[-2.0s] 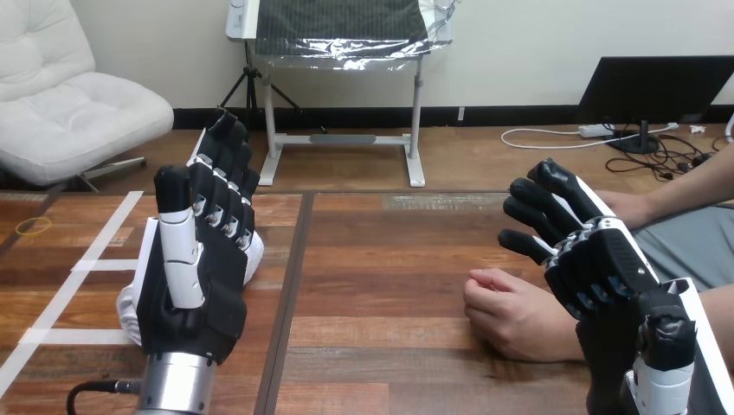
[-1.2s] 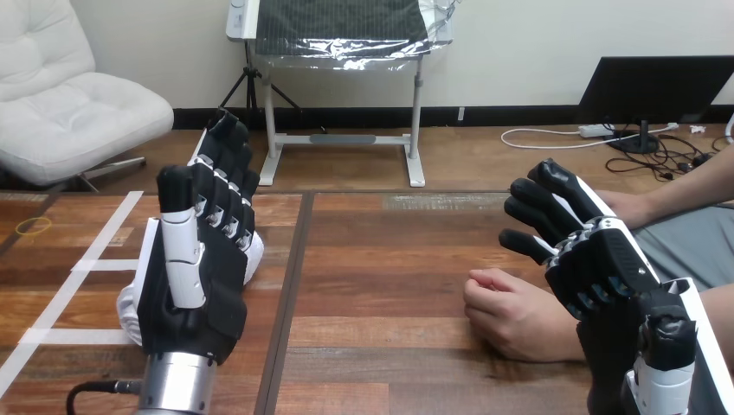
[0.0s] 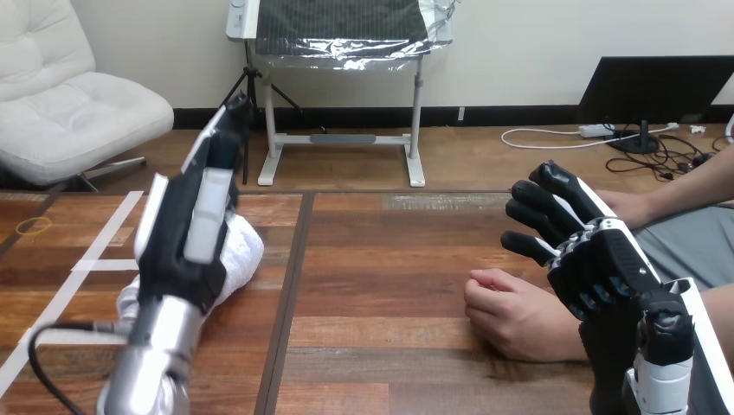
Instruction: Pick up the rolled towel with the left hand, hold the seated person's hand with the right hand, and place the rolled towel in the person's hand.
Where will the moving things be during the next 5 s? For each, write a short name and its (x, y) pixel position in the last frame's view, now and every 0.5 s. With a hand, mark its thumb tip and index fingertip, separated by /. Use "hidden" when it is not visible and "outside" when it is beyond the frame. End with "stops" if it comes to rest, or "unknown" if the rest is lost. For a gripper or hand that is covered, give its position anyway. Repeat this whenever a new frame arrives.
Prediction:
left robot hand: (228, 135)/(241, 96) (239, 119)/(232, 95) (258, 130)/(242, 109) (280, 143)/(255, 118) (293, 153)/(256, 121) (299, 176)/(243, 122) (292, 203)/(223, 125) (280, 215)/(207, 123) (270, 215)/(196, 118) (265, 220)/(191, 125) (269, 231)/(195, 151)

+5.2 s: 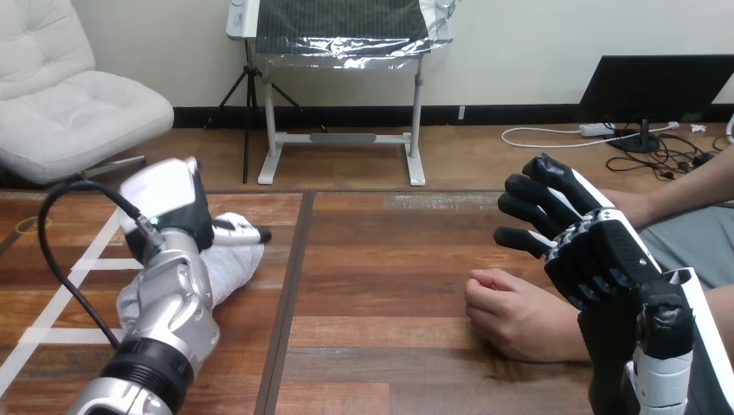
left robot hand: (271, 235)/(196, 162) (274, 239)/(200, 174) (277, 244)/(205, 186) (276, 249)/(205, 196) (264, 255)/(199, 204) (252, 259)/(190, 210) (249, 260)/(187, 213) (258, 263)/(190, 222) (270, 268)/(195, 235) (279, 266)/(200, 243) (274, 280)/(203, 249)
right robot hand: (664, 293)/(536, 159) (665, 293)/(536, 159) (666, 293)/(536, 159) (668, 293)/(537, 159) (675, 293)/(539, 158) (683, 298)/(542, 156) (687, 302)/(543, 155) (687, 303)/(542, 154) (688, 303)/(541, 153) stops

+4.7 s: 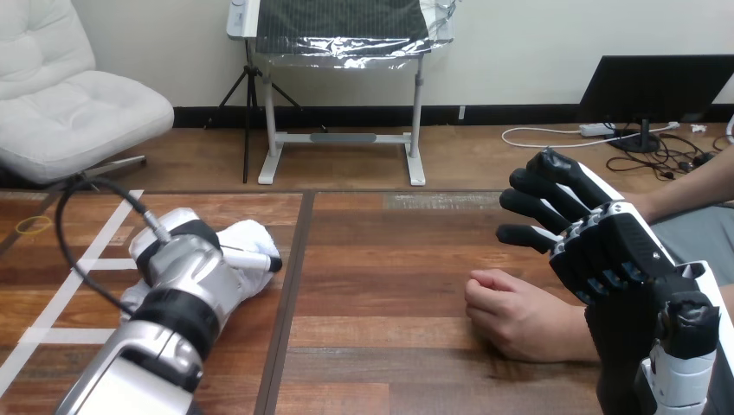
rolled white towel: (201, 279) (204, 279) (205, 277) (208, 277) (218, 280) (245, 290) (266, 294) (285, 293) (304, 287) (311, 245) (293, 168)
left robot hand: (281, 264)/(202, 244) (270, 291)/(204, 252) (259, 299)/(204, 251) (256, 299)/(205, 249) (265, 296)/(213, 248) (288, 299)/(236, 248) (306, 294)/(256, 244) (328, 288)/(275, 238) (348, 280)/(294, 228) (359, 240)/(296, 185) (345, 163)/(272, 101)
right robot hand: (689, 303)/(540, 152) (696, 301)/(547, 151) (704, 303)/(554, 151) (712, 303)/(561, 149) (717, 303)/(565, 148) (714, 304)/(562, 151) (691, 297)/(556, 157) (615, 300)/(536, 178) (550, 314)/(519, 199) (530, 309)/(523, 200) (539, 287)/(543, 176)

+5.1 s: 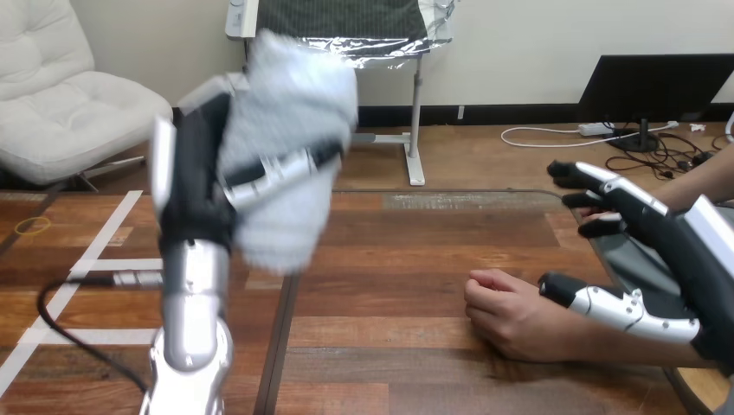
rolled white towel: (288, 151) (295, 140) (301, 128) (312, 151) (316, 169) (315, 172) (315, 174) (316, 173) (317, 168) (314, 160) (312, 152)
left robot hand: (341, 147)/(266, 83) (345, 136)/(272, 73) (349, 126)/(279, 64) (355, 146)/(291, 89) (358, 163)/(297, 109) (356, 167)/(298, 113) (356, 168)/(297, 114) (356, 167)/(299, 113) (357, 162)/(298, 107) (355, 154)/(295, 98) (353, 147)/(291, 89)
right robot hand: (541, 282)/(548, 170) (538, 285)/(545, 170) (534, 287)/(542, 171) (530, 298)/(539, 176) (526, 310)/(530, 181) (524, 324)/(516, 189) (529, 339)/(510, 208) (536, 356)/(511, 233) (544, 366)/(517, 250) (555, 371)/(529, 260) (565, 376)/(540, 269)

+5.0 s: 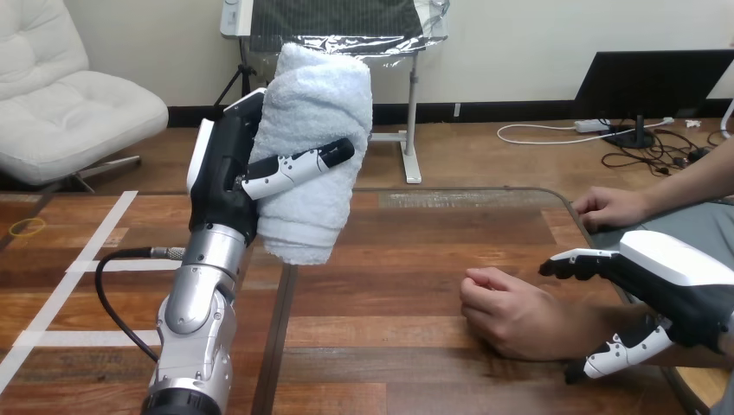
rolled white towel: (312, 152) (309, 149) (305, 146) (301, 144) (296, 143) (288, 139) (278, 133) (275, 130) (272, 127) (266, 123) (261, 121)
left robot hand: (353, 147)/(291, 89) (351, 143)/(288, 85) (349, 141)/(283, 80) (344, 139)/(278, 79) (340, 136)/(274, 78) (332, 131)/(264, 74) (321, 123)/(251, 69) (318, 118)/(246, 65) (315, 114)/(242, 62) (309, 109)/(234, 59) (303, 106)/(229, 57)
right robot hand: (565, 376)/(540, 269) (583, 379)/(560, 276) (586, 377)/(565, 280) (584, 375)/(567, 286) (582, 372)/(568, 293) (579, 374)/(566, 297) (575, 377)/(562, 300) (578, 383)/(562, 302) (581, 389)/(562, 304) stops

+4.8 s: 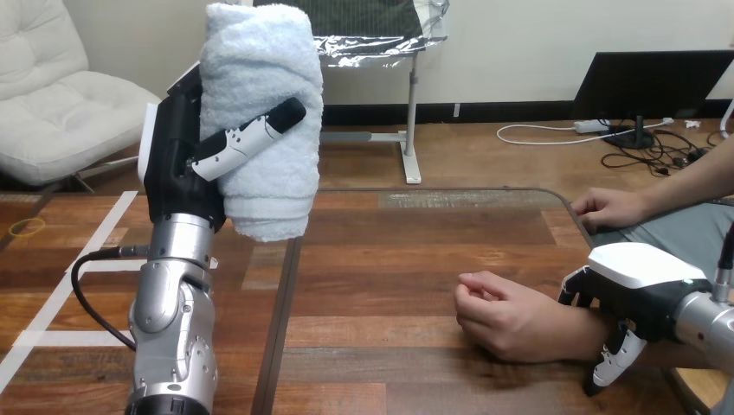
rolled white towel: (262, 122) (260, 120) (258, 119) (257, 118) (255, 118) (256, 118) (255, 119) (257, 120) (268, 132) (281, 145) (294, 157)
left robot hand: (304, 107)/(229, 57) (301, 105)/(227, 56) (300, 104)/(225, 55) (299, 104)/(223, 54) (297, 103)/(222, 54) (298, 103)/(222, 54) (297, 104)/(222, 55) (299, 105)/(223, 56) (309, 116)/(236, 70) (321, 128)/(251, 87) (331, 140)/(265, 102)
right robot hand: (586, 391)/(560, 305) (585, 387)/(563, 306) (583, 384)/(566, 306) (582, 383)/(568, 306) (582, 383)/(570, 306) (581, 383)/(571, 305) (580, 381)/(572, 303) (582, 374)/(576, 297) (578, 356)/(575, 278) (572, 337)/(572, 257) (567, 319)/(570, 237)
human hand on the left: (460, 276)/(468, 291) (458, 278)/(467, 293) (457, 280)/(466, 295) (458, 281)/(466, 296) (460, 281)/(466, 295) (461, 280)/(467, 294) (462, 278)/(467, 292) (462, 272)/(465, 288) (460, 248)/(448, 271) (458, 220)/(429, 251) (455, 194)/(411, 233)

